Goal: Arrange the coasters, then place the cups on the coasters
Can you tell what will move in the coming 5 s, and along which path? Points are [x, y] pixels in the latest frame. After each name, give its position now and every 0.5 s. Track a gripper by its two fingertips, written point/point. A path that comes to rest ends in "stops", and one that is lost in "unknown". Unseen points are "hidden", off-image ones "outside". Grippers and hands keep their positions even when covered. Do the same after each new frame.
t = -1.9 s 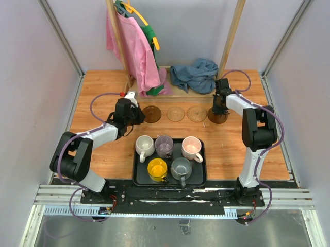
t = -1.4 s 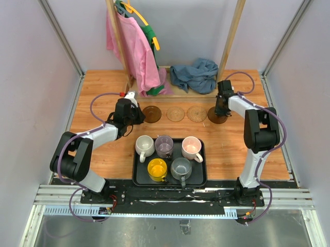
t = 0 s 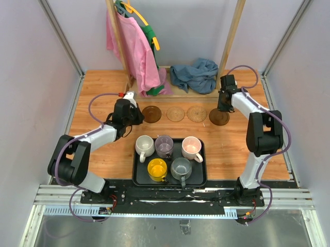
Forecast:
robot's left gripper: [144, 116]/[144, 116] [134, 113]/[134, 113] [114, 116]/[116, 115] [103, 119]/[111, 116] [102, 120]/[113, 115] [102, 120]/[114, 114] [109, 120]/[125, 115] [112, 124]/[127, 119] [116, 126]/[132, 121] [116, 126]/[132, 122] [115, 130]/[131, 124]
robot's right gripper: [222, 111]/[223, 111] [224, 103]/[238, 106] [234, 99]/[252, 104] [248, 92]/[265, 101] [248, 94]/[265, 102] [249, 95]/[267, 104] [242, 108]/[261, 117] [228, 124]/[248, 129] [199, 136]/[218, 133] [199, 154]/[213, 149] [200, 161]/[210, 157]

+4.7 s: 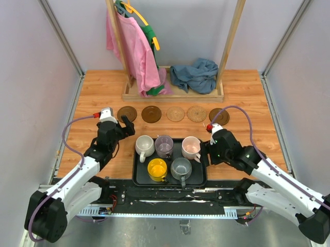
pink mug: [192, 148] [192, 148] [192, 148] [191, 148] [191, 147] [192, 145] [191, 145] [192, 139] [203, 121] [216, 113] [221, 110]
robot's right gripper: [201, 159]/[212, 155] [198, 161]/[207, 157] [194, 159]/[203, 156] [193, 158]/[201, 155] [195, 158]/[199, 156] [196, 158]/[198, 157] [196, 158]/[198, 157] [198, 148]/[200, 147] [203, 133]/[206, 132] [221, 123]/[223, 123] [220, 122]/[223, 122]

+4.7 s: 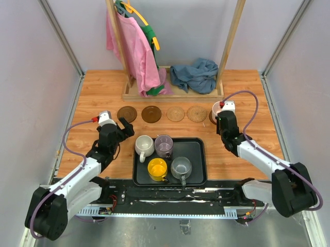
robot's right gripper: [221, 123]/[224, 123] [221, 121]/[223, 121] [222, 121]/[224, 121] [221, 119]/[223, 119] [221, 120]/[223, 120] [220, 121]/[223, 121] [219, 121]/[223, 121] [216, 118]/[229, 120] [219, 119]/[236, 121] [216, 123]/[231, 125] [219, 122]/[233, 124]

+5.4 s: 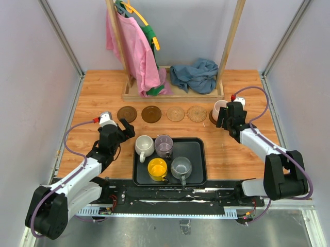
robot's left gripper: [118, 132]/[133, 126] [118, 132]/[133, 126] [118, 132]/[133, 126] [118, 132]/[132, 126] [118, 133]/[133, 127] [119, 136]/[134, 131] [120, 138]/[135, 133] [121, 140]/[135, 135] stops
robot's right gripper: [221, 122]/[235, 124] [221, 122]/[235, 124] [221, 119]/[234, 122] [212, 125]/[226, 126] [190, 158]/[203, 153] [181, 177]/[196, 169] [177, 182]/[192, 174] [190, 181]/[204, 176] [185, 182]/[197, 176] [184, 180]/[194, 174] [185, 181]/[193, 176]

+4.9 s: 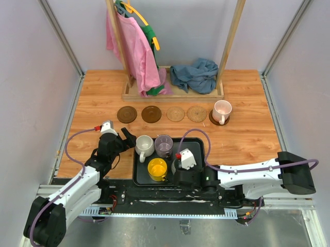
gray mug: [181, 168] [182, 167] hidden hidden hidden hidden hidden [198, 110] stops
robot's right gripper: [184, 180]/[193, 176] [187, 179]/[189, 178] [190, 177]/[192, 175] [201, 147]/[204, 146] [201, 124]/[204, 124] [195, 120]/[198, 120] [197, 122]/[200, 122] [197, 121]/[200, 121] [196, 120]/[199, 120] [195, 120]/[201, 120] [195, 118]/[203, 118]

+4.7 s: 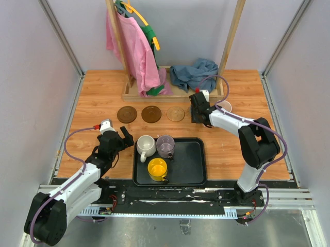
robot's right gripper: [196, 119]/[202, 119] [195, 118]/[204, 118] [196, 120]/[208, 120] [179, 132]/[192, 128] [167, 151]/[182, 143] [166, 160]/[178, 152] [168, 160]/[176, 155] [171, 158]/[173, 157] [174, 156]/[176, 155] [174, 135]/[176, 134] [176, 119]/[178, 118]

